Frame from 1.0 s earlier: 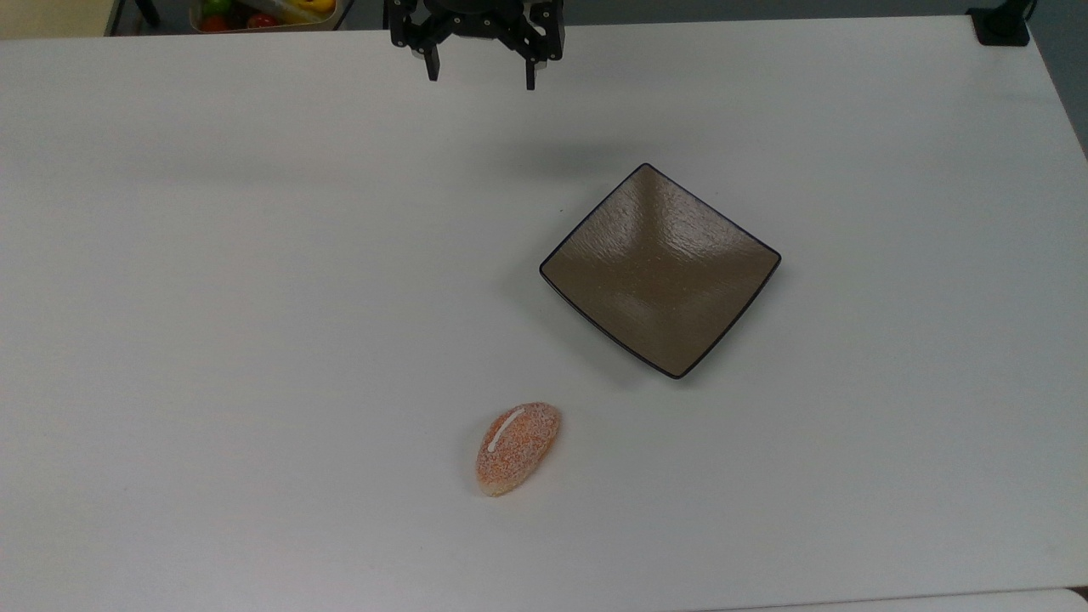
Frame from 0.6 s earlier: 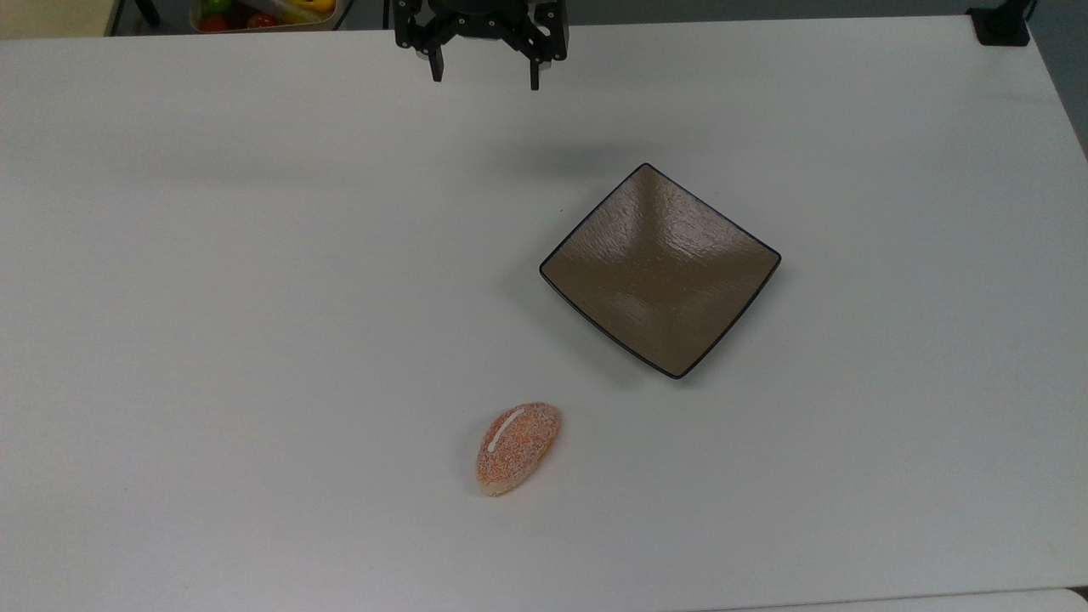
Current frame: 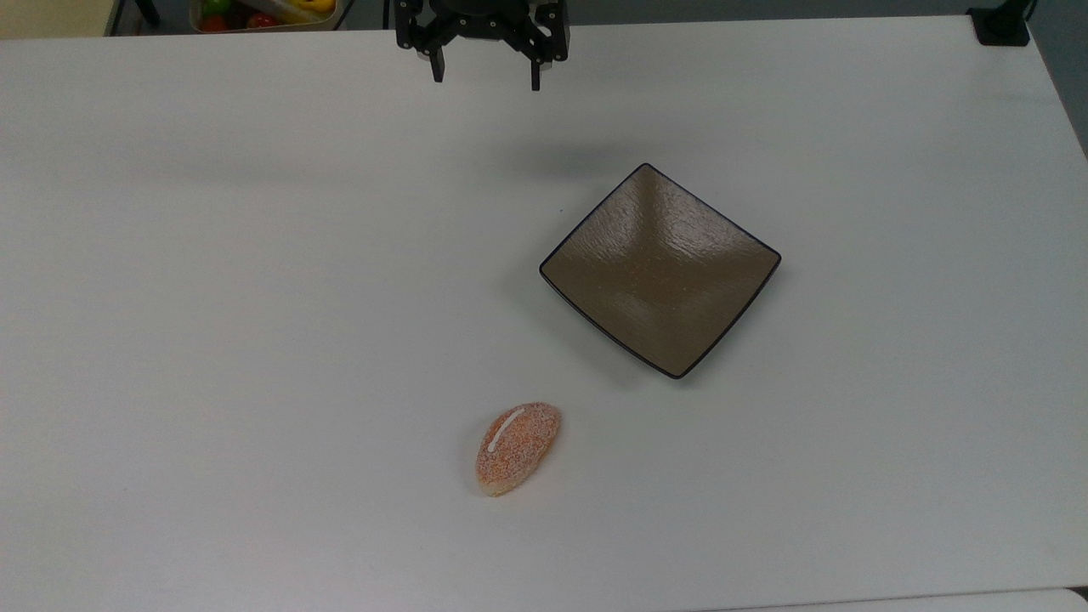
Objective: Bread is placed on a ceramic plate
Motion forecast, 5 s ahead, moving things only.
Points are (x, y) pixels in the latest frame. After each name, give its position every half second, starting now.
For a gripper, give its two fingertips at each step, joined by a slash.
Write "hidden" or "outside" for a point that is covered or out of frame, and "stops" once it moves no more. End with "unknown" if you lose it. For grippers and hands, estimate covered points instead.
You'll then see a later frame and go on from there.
seeded bread roll: (517, 447) (517, 447) (517, 447) (517, 447) (517, 447) (516, 447) (512, 446) (512, 447) (522, 391) (576, 295) (639, 259)
black two-finger gripper: (439, 80)/(536, 88) (441, 106)/(535, 120) (450, 197)/(532, 233) (452, 297)/(523, 348) (461, 375)/(524, 430) (478, 404)/(538, 456) (485, 416)/(531, 455) (492, 421)/(524, 453) (502, 366)/(536, 394) (557, 271)/(596, 295) (621, 241)/(661, 259)

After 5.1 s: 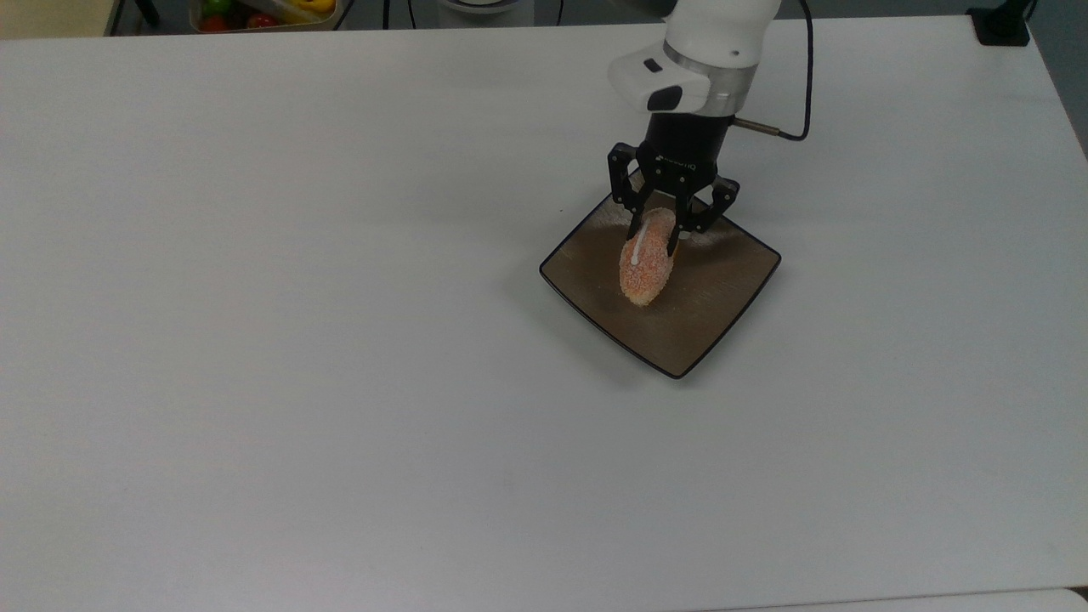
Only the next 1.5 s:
black two-finger gripper: (629, 238)/(670, 255) (614, 235)/(691, 265) (582, 206)/(666, 230) (526, 133)/(615, 145)

